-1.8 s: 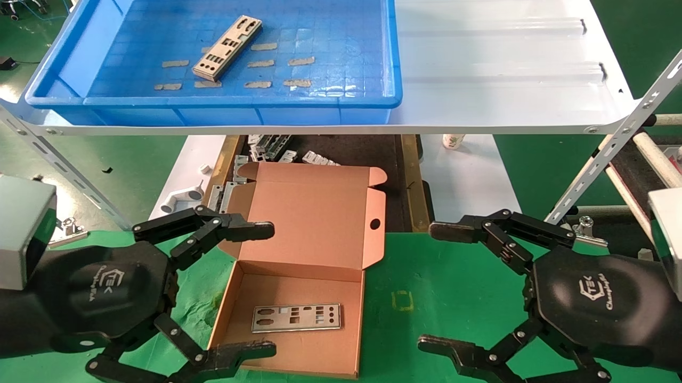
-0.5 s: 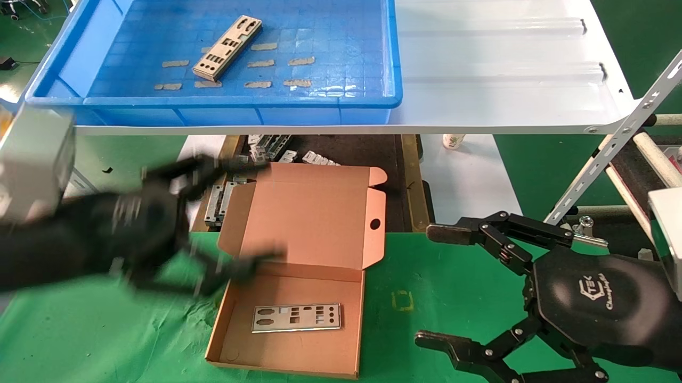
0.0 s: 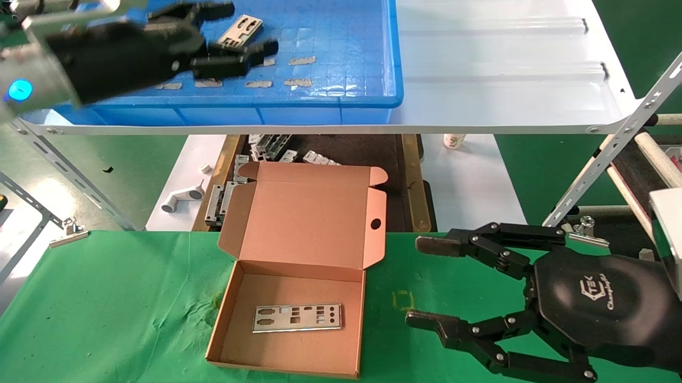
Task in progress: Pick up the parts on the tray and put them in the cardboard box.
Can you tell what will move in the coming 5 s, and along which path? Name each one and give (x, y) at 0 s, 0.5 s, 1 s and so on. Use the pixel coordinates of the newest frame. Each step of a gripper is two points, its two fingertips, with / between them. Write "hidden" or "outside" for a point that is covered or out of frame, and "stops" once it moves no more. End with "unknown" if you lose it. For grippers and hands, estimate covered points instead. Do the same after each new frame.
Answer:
left gripper: (233, 10)/(277, 47) (201, 4)/(249, 32) (205, 16)/(253, 39) (209, 29)/(257, 46) (213, 29)/(251, 43) (216, 30)/(245, 41) (218, 31)/(242, 41) (218, 33)/(244, 44) (216, 33)/(245, 45) (211, 32)/(246, 45) (218, 21)/(251, 31)
right gripper: (417, 245)/(406, 318) (407, 265)/(403, 293) (407, 269)/(404, 288) stops

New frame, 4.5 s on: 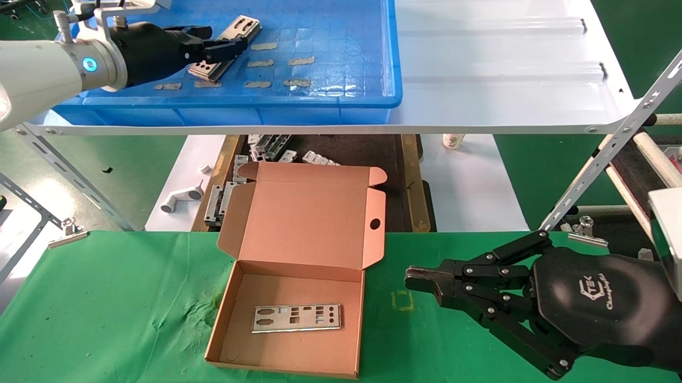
metal I/O shield plate: (225, 45) (226, 33) (226, 21) (227, 10) (255, 127) (284, 244) (302, 312) stops
left gripper: (211, 32)/(246, 45) (218, 21)/(251, 31) (225, 11)/(256, 17) (231, 0)/(261, 3) (262, 115)/(279, 129) (294, 231)/(296, 255) (314, 297)/(310, 328) (317, 278)/(315, 317) (316, 251)/(317, 305) (316, 236)/(322, 303) (306, 223)/(316, 301)
right gripper: (406, 273)/(405, 283) (406, 273)/(405, 283) (406, 273)/(405, 283) (406, 273)/(405, 283) (406, 273)/(405, 283) (406, 273)/(405, 283) (406, 273)/(405, 283) (406, 273)/(405, 283) (407, 269)/(404, 288) (410, 257)/(403, 302) (419, 241)/(408, 323)

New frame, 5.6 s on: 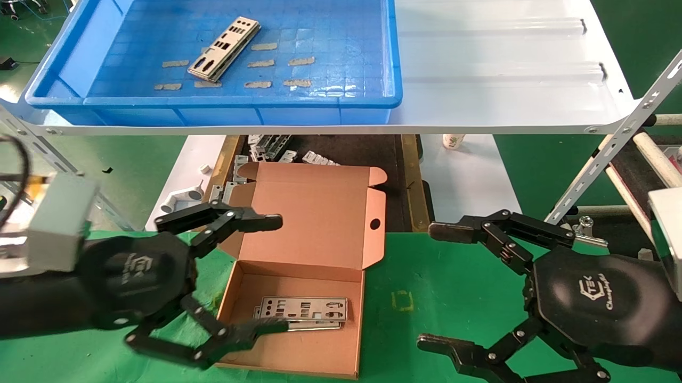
left gripper: (281, 221)/(288, 324) (277, 227)/(281, 339) (273, 231)/(275, 351) stops

